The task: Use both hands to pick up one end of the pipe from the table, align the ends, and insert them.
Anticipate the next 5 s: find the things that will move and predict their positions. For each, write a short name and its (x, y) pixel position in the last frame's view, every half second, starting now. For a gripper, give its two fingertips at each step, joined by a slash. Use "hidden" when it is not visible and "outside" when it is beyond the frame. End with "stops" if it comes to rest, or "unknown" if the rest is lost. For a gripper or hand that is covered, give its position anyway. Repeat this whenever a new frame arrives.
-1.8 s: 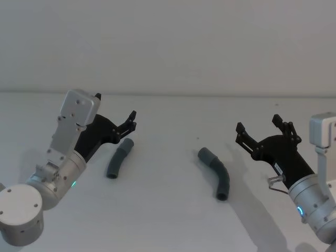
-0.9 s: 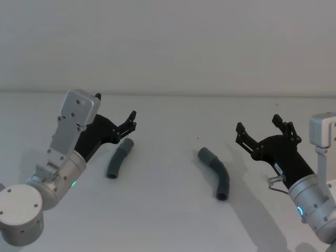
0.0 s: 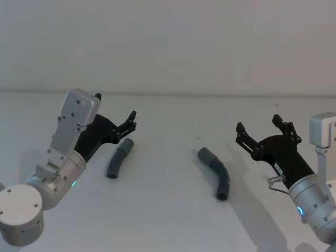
left gripper: (99, 94)/(134, 112) (100, 96)/(136, 112) (108, 103)/(143, 117) (117, 115)/(151, 127) (117, 125)/(150, 137) (108, 132)/(141, 143) (103, 135)/(136, 146) (103, 138)/(135, 149) (104, 142)/(135, 153) stops
right gripper: (239, 123)/(276, 115) (234, 124)/(270, 114) (226, 127)/(258, 115) (218, 134)/(247, 120) (211, 140)/(240, 126) (207, 146)/(235, 132) (206, 152)/(232, 137) (205, 156)/(232, 141) (204, 159)/(231, 144) (205, 162)/(232, 147) (204, 166)/(231, 151)

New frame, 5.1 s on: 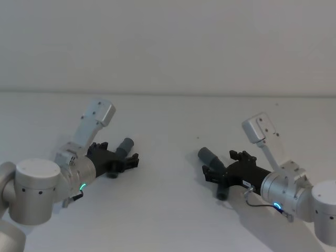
dark rubber hose with translucent connector: (120, 157) (120, 157) (120, 157) (120, 157) (119, 157) (119, 157) (119, 157) (119, 158) (119, 158) (119, 149) (124, 134)
dark bent rubber hose with wide end: (216, 172) (216, 172) (216, 172) (216, 172) (216, 172) (216, 172) (216, 172) (214, 173) (216, 173) (217, 163) (223, 144)
left gripper: (106, 143)/(137, 154) (107, 142)/(137, 153) (106, 142)/(137, 154) (106, 143)/(136, 154) (106, 144)/(136, 155) (106, 145)/(136, 155) (110, 147)/(133, 155) (117, 149)/(128, 153) (117, 150)/(127, 154) (117, 140)/(129, 145) (124, 124)/(135, 132)
right gripper: (204, 166)/(231, 152) (202, 165)/(229, 150) (203, 165)/(230, 150) (203, 166)/(230, 151) (203, 166)/(230, 152) (202, 168)/(228, 154) (204, 167)/(223, 157) (209, 166)/(218, 160) (210, 167)/(217, 160) (213, 157)/(218, 150) (218, 139)/(224, 132)

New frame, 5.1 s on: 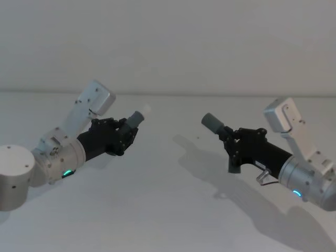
dark rubber hose with translucent connector: (125, 131) (129, 128) (132, 126) (130, 128) stops
dark bent rubber hose with wide end: (225, 140) (230, 139) (234, 138) (232, 138) (219, 139) (208, 136) (199, 132) (196, 129) (196, 128) (194, 128) (194, 125)
left gripper: (125, 120)/(136, 130) (132, 116)/(141, 130) (138, 114)/(144, 130) (138, 115)/(142, 132) stops
right gripper: (219, 135)/(225, 128) (225, 136)/(230, 128) (229, 136)/(234, 128) (226, 138)/(231, 128) (214, 140)/(217, 131) (203, 138)/(206, 128) (193, 134)/(196, 124) (190, 131)/(193, 121) (190, 130)/(193, 121) (187, 130)/(191, 121) (188, 127)/(190, 117)

